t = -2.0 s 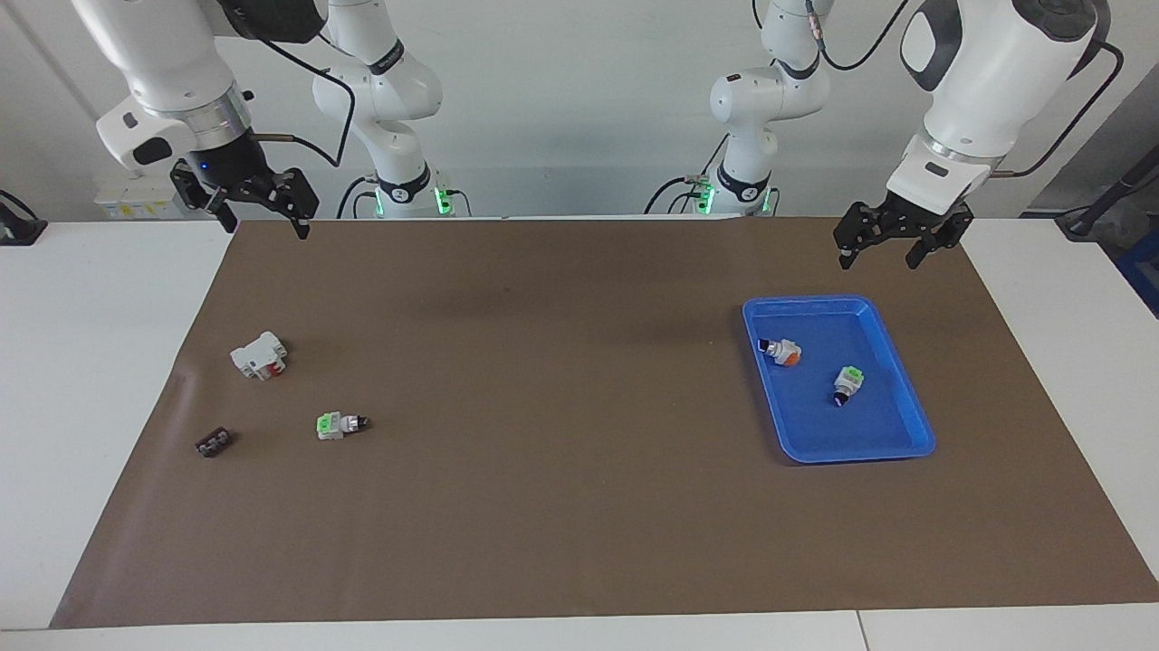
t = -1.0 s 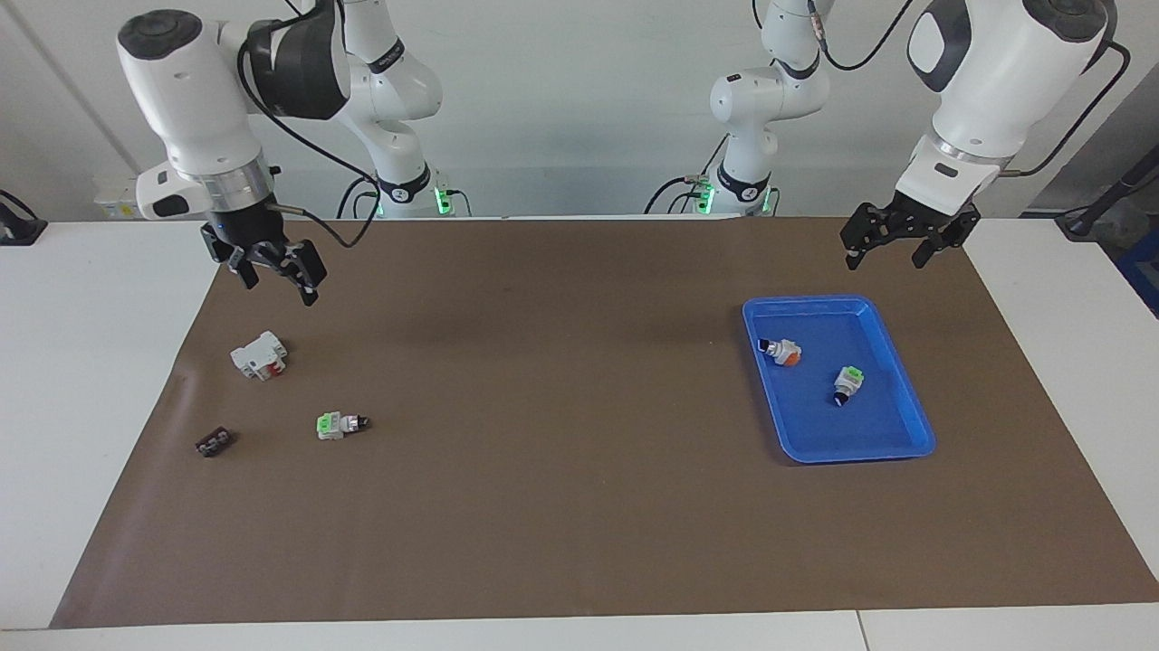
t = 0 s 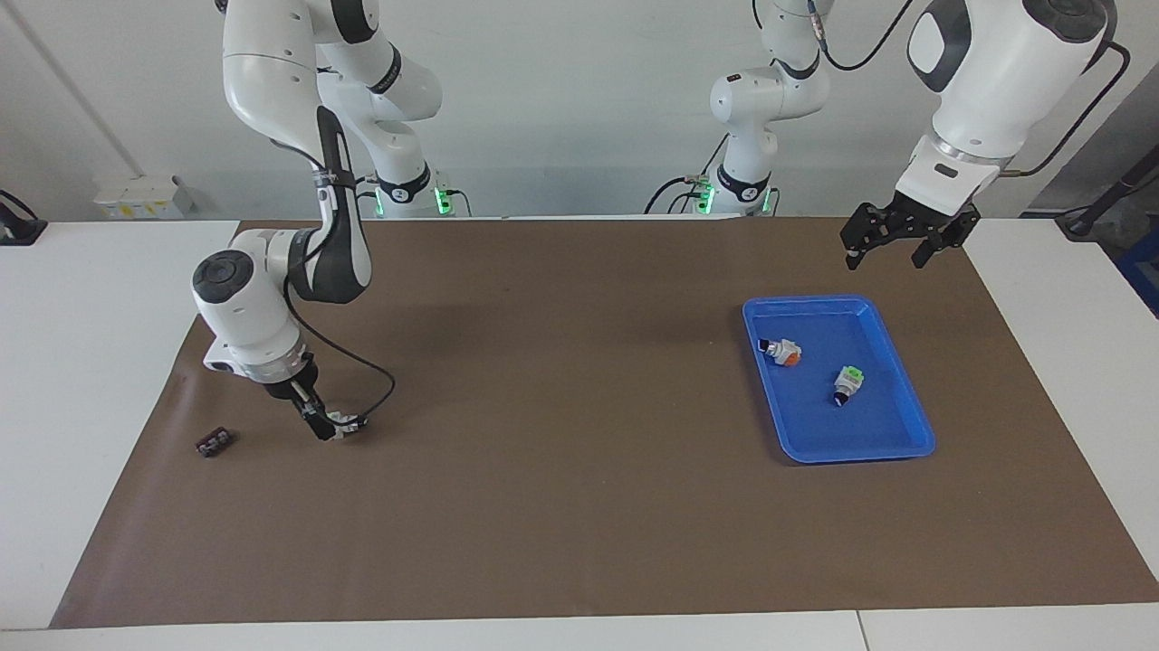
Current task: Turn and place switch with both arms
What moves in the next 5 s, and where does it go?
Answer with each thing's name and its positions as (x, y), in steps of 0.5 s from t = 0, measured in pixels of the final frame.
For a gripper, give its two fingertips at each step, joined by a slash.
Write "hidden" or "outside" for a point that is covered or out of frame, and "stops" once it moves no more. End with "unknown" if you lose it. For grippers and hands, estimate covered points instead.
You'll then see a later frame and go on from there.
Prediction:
white switch with green cap and black knob: (341, 425) (341, 425) (342, 424) (364, 416) (452, 364) (581, 299) (638, 269) stops
robot's left gripper: (854, 265)/(916, 263) (854, 265)/(916, 263) (854, 265)/(916, 262) (854, 265)/(916, 262) (854, 265)/(916, 262) (851, 264)/(913, 263) (809, 255)/(865, 256) (745, 238)/(784, 242) (682, 239)/(704, 240) (665, 246)/(673, 240) (649, 259)/(649, 251)
robot's right gripper: (307, 400)/(329, 436) (321, 405)/(335, 443) (329, 417)/(341, 449) (337, 424)/(345, 441) (438, 372)/(446, 387) (577, 305)/(582, 322) (630, 277)/(637, 294) stops

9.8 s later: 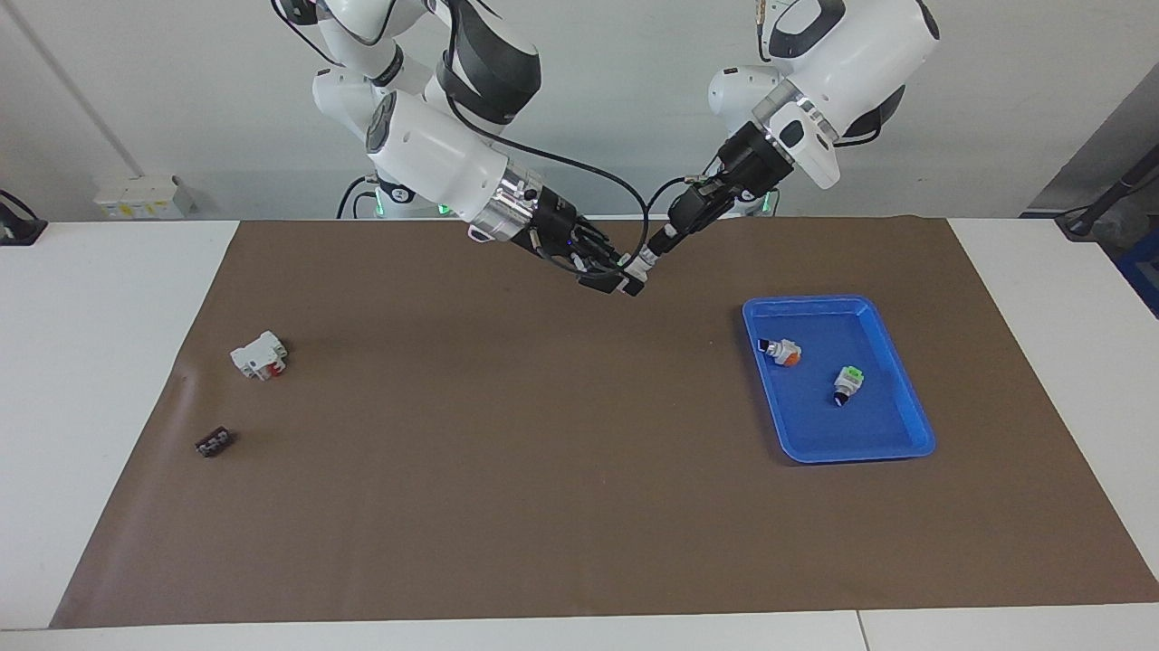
white switch with green cap and black knob: (641, 264) (641, 264) (641, 264) (641, 264) (636, 263) (634, 263) (686, 289) (782, 310) (843, 318) (851, 334) (845, 340)
robot's left gripper: (656, 248)/(661, 247) (654, 246)/(662, 249) (653, 245)/(663, 251) (653, 244)/(663, 250) (652, 244)/(662, 250) (648, 243)/(658, 250) (712, 270)/(721, 274) (795, 291)/(805, 291) (866, 298)/(877, 297) (869, 314)/(879, 312) (869, 313)/(898, 308)
robot's right gripper: (631, 272)/(638, 289) (631, 272)/(637, 289) (631, 273)/(637, 289) (631, 272)/(637, 288) (630, 270)/(637, 288) (613, 256)/(628, 290) (532, 307)/(561, 328) (376, 343)/(428, 353) (315, 307)/(373, 321) (207, 239)/(272, 250) (195, 232)/(261, 241)

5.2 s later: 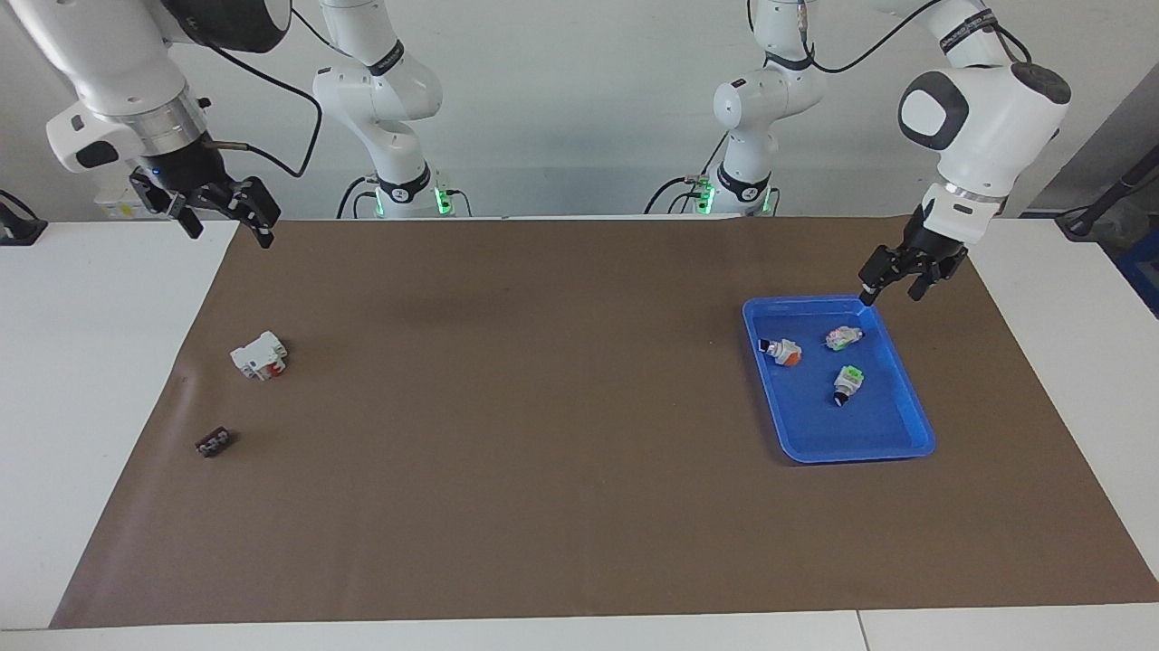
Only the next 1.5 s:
robot's left gripper: (868, 303)/(913, 297) (815, 251)/(875, 249) (795, 232)/(860, 233) (815, 248)/(882, 249)
robot's right gripper: (200, 234)/(265, 242) (229, 235)/(296, 240) stops

